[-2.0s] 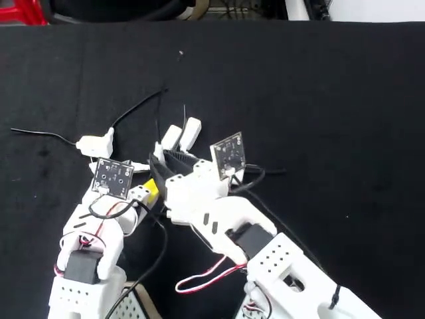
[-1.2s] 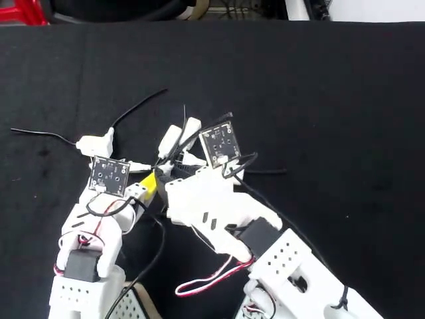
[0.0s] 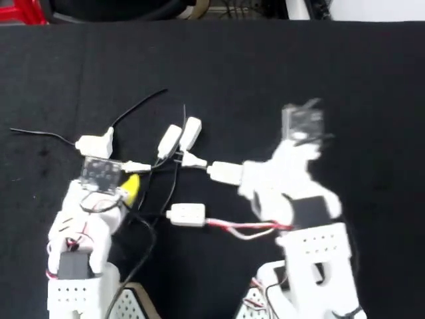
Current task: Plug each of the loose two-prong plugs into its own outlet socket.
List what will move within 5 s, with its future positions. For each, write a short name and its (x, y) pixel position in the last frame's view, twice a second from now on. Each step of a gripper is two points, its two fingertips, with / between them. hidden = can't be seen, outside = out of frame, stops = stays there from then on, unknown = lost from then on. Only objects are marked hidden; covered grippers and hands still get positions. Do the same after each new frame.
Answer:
white outlet socket with black cord: (187, 215) (187, 215) hidden hidden hidden hidden (187, 207) (187, 207) (184, 209) (195, 208) (196, 205)
left gripper: (137, 174)/(126, 175) (178, 225)/(171, 206) (184, 228)/(178, 204) (189, 231)/(185, 201) (190, 225)/(184, 201) (191, 220)/(183, 200) (194, 217)/(181, 197) (185, 223)/(178, 199) (189, 217)/(177, 200) (204, 215)/(189, 200) (215, 225)/(187, 197)
right gripper: (282, 167)/(295, 164) (291, 171)/(303, 169) (309, 171)/(321, 170) (327, 171)/(339, 171) stops

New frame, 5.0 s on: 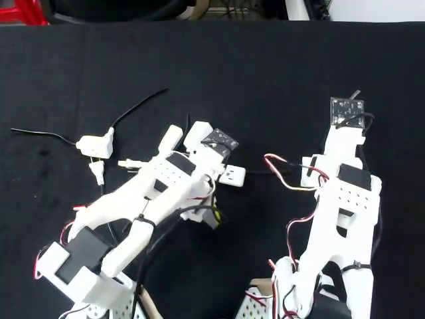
left gripper: (215, 225)/(187, 197) (169, 189)/(147, 171) (152, 195)/(134, 180) (136, 201)/(120, 188) (126, 205)/(112, 194) stops
right gripper: (327, 173)/(339, 173) (286, 169)/(298, 167) (252, 176)/(264, 172) (218, 183)/(230, 177) (198, 186)/(210, 180) (199, 186)/(211, 179) (198, 189)/(210, 182) (197, 190)/(209, 183) (198, 188)/(210, 181) (196, 192)/(208, 185) (194, 194)/(206, 186)

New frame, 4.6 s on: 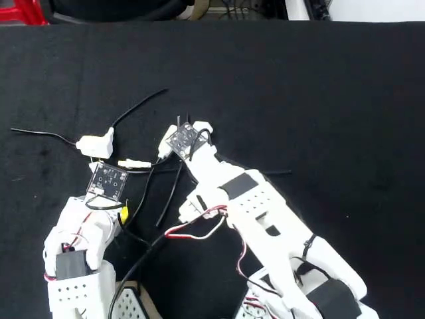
white outlet socket with black cord: (195, 206) (195, 207) (195, 209) (186, 199) (186, 199) hidden hidden hidden hidden hidden hidden
left gripper: (127, 206)/(113, 195) (128, 206)/(114, 195) (130, 207)/(116, 195) (152, 199)/(136, 187) (196, 202)/(175, 187) (170, 188)/(150, 174) (143, 173)/(125, 161) (115, 159)/(97, 148) (77, 147)/(58, 138) (91, 148)/(68, 138) (133, 148)/(100, 134)
right gripper: (195, 193)/(207, 185) (194, 194)/(206, 186) (193, 195)/(204, 187) (215, 190)/(236, 175) (271, 181)/(292, 170) (270, 182)/(291, 171) (270, 182)/(291, 171) (269, 183)/(290, 171) (269, 183)/(290, 171) (270, 182)/(292, 171) (274, 181)/(296, 171)

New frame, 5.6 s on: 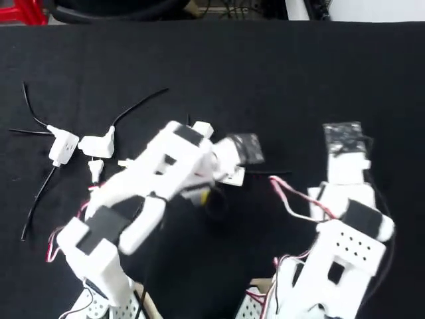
white outlet socket with black cord: (226, 174) (226, 174) (228, 171) (229, 168) (230, 167) (226, 169) (222, 171) hidden hidden (153, 231) (154, 250)
white outlet socket with black cord: (198, 137) (198, 137) (198, 137) (198, 137) (198, 137) hidden hidden hidden (191, 142) stops
left gripper: (201, 201)/(191, 173) (224, 188)/(216, 156) (224, 186)/(217, 156) (224, 183)/(217, 156) (222, 181)/(217, 156) (218, 182)/(214, 159) (204, 195)/(199, 174) (174, 226)/(167, 205) (143, 256)/(135, 235) (145, 239)/(128, 193) (146, 246)/(133, 197)
right gripper: (324, 189)/(347, 187) (362, 203)/(384, 205) (356, 199)/(378, 201) (349, 196)/(372, 197) (346, 194)/(368, 194) (345, 194)/(368, 194) (332, 193)/(354, 191) (300, 190)/(321, 182) (268, 186)/(288, 173) stops

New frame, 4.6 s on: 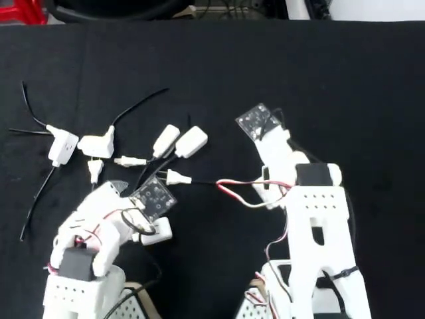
white outlet socket with black cord: (153, 231) (154, 254) (153, 264) (153, 264) (154, 257) hidden (154, 228) hidden hidden (142, 229) (143, 227)
left gripper: (145, 236)/(126, 184) (146, 249)/(135, 200) (149, 262)/(148, 210) (148, 269)/(150, 223) (148, 268)/(147, 240) (151, 249)/(145, 227) (151, 239)/(144, 219) (158, 241)/(149, 222) (166, 245)/(155, 225) (159, 242)/(146, 222) (154, 235)/(139, 217)
right gripper: (267, 183)/(287, 170) (268, 183)/(288, 170) (268, 183)/(288, 169) (268, 183)/(288, 169) (268, 183)/(288, 169) (268, 182)/(288, 168) (268, 181)/(288, 168) (271, 181)/(291, 168) (274, 180)/(294, 167) stops

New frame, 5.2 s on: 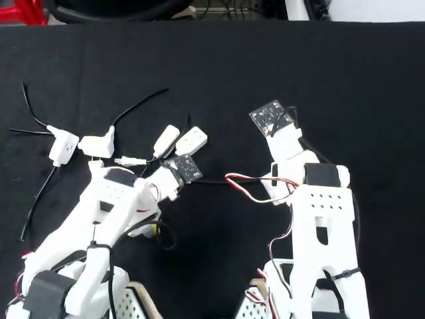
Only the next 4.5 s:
white outlet socket with black cord: (143, 225) (143, 221) (148, 220) (153, 219) stops
white two-prong plug with black cord: hidden (177, 177) (177, 177) (177, 177) hidden hidden hidden (180, 189) (193, 192) (206, 195)
left gripper: (154, 233)/(139, 215) (151, 227)/(137, 212) (155, 228)/(139, 210) (159, 229)/(140, 208) (148, 222)/(129, 203) (128, 209)/(109, 197) (118, 204)/(100, 194) stops
right gripper: (275, 179)/(295, 167) (275, 179)/(295, 167) (275, 179)/(295, 167) (275, 179)/(295, 167) (246, 185)/(262, 170) (198, 194)/(207, 175) (177, 196)/(182, 179) (180, 194)/(183, 182) (194, 197)/(196, 184) (208, 200)/(208, 187)

